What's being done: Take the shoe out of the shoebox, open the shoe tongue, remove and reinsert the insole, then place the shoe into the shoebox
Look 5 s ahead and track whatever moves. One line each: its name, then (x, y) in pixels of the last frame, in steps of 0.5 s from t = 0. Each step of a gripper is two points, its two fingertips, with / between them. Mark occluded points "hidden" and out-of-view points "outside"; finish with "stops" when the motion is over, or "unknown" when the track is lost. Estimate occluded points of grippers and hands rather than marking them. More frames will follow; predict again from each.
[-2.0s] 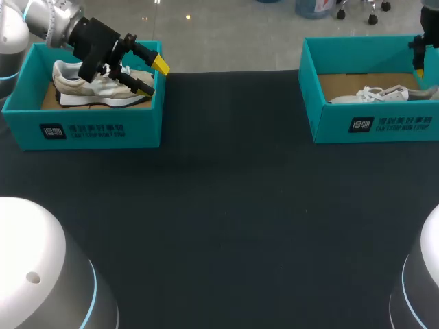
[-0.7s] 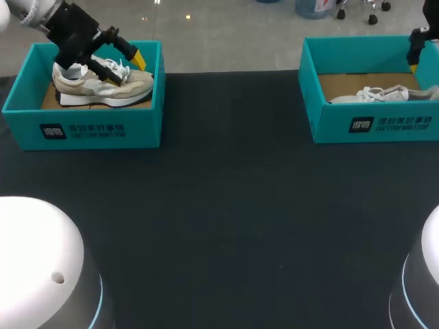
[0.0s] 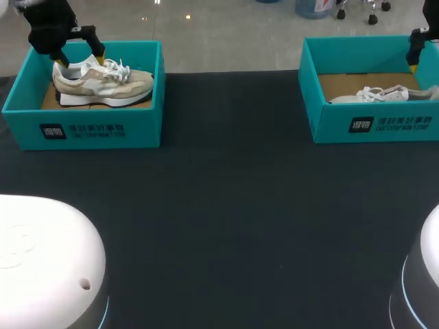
left gripper: (102, 65)/(67, 68) (102, 64)/(67, 66) (84, 64)/(47, 64) (68, 62)/(34, 61) (60, 62)/(35, 59) (60, 64)/(36, 62) (69, 64)/(35, 62) (70, 66)/(37, 62) (70, 68)/(40, 65) (66, 72)/(48, 70) (65, 77)/(47, 76)

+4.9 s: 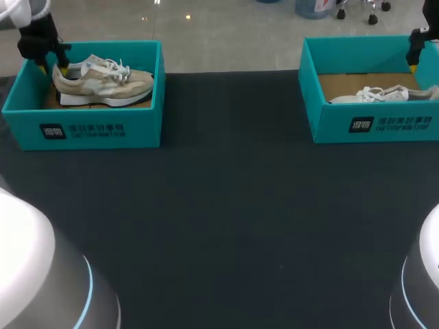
beige and white sneaker: (102, 84) (102, 84) (102, 84) (100, 79) (95, 65) (94, 48) (93, 44) (91, 42) (94, 41) (114, 50) (136, 64)
left gripper: (64, 75)/(47, 74) (67, 81)/(48, 81) (65, 83)/(49, 84) (61, 79)/(50, 81) (55, 64)/(45, 66) (50, 46)/(40, 48) (47, 41)/(37, 43) (44, 38)/(33, 40) (45, 36)/(34, 38) (63, 41)/(52, 43) (82, 53)/(71, 56)

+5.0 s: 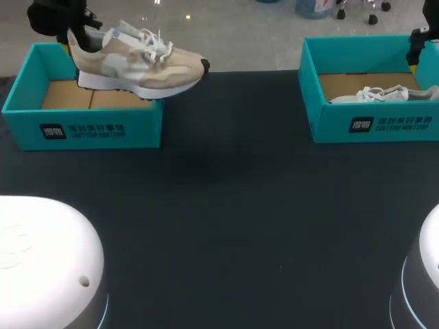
beige and white sneaker: (136, 64) (163, 85) (186, 113) (208, 142) (221, 169) (222, 192) (227, 204) (230, 208) (233, 210) stops
left gripper: (82, 53)/(71, 56) (105, 73)/(93, 75) (126, 100)/(114, 102) (146, 129)/(134, 131) (161, 156)/(149, 159) (167, 181)/(157, 185) (178, 190)/(168, 193) (184, 188)/(166, 190) (189, 184)/(160, 184) (194, 180)/(155, 179) (177, 167)/(139, 183)

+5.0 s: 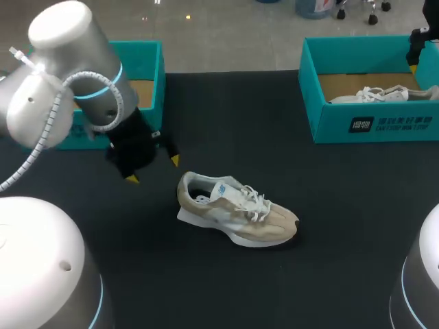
left gripper: (177, 167)/(139, 183) (174, 168)/(139, 188) (153, 159)/(125, 191) (134, 155)/(117, 191) (127, 155)/(118, 192) (126, 155)/(118, 193) (124, 160)/(117, 197) (121, 165)/(116, 201) (123, 169)/(119, 204) (135, 169)/(128, 204) (147, 170)/(137, 204)

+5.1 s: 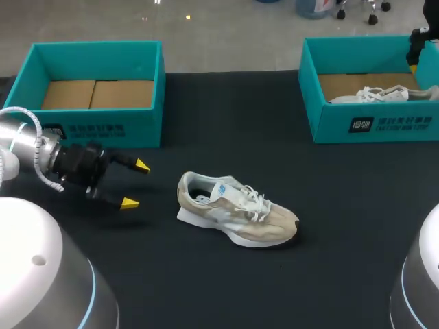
left gripper: (150, 170)/(139, 204) (152, 169)/(141, 202) (154, 168)/(143, 201) (162, 168)/(151, 201) (174, 170)/(162, 202) (187, 171)/(174, 203) (195, 174)/(181, 206) (200, 176)/(186, 210) (204, 182)/(190, 211) (203, 184)/(192, 210) (197, 185)/(190, 211)

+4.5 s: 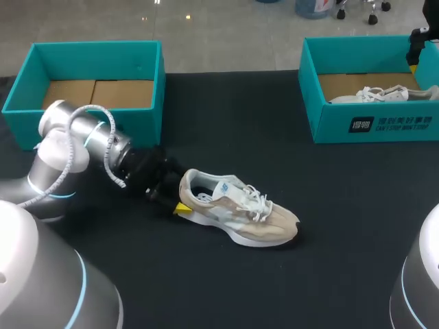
beige and white sneaker: (237, 210) (234, 207) (232, 204) stops
left gripper: (203, 184)/(192, 210) (197, 185)/(190, 211) (191, 186)/(188, 212) (189, 187)/(188, 214) stops
right gripper: (414, 74)/(438, 76) (414, 74)/(438, 76) (414, 74)/(438, 76) (414, 74)/(438, 76) (414, 74)/(438, 76) (408, 72)/(438, 74) (390, 73)/(431, 74) (372, 79)/(418, 80) (364, 84)/(410, 84) (343, 101)/(389, 101) (308, 134)/(353, 135)

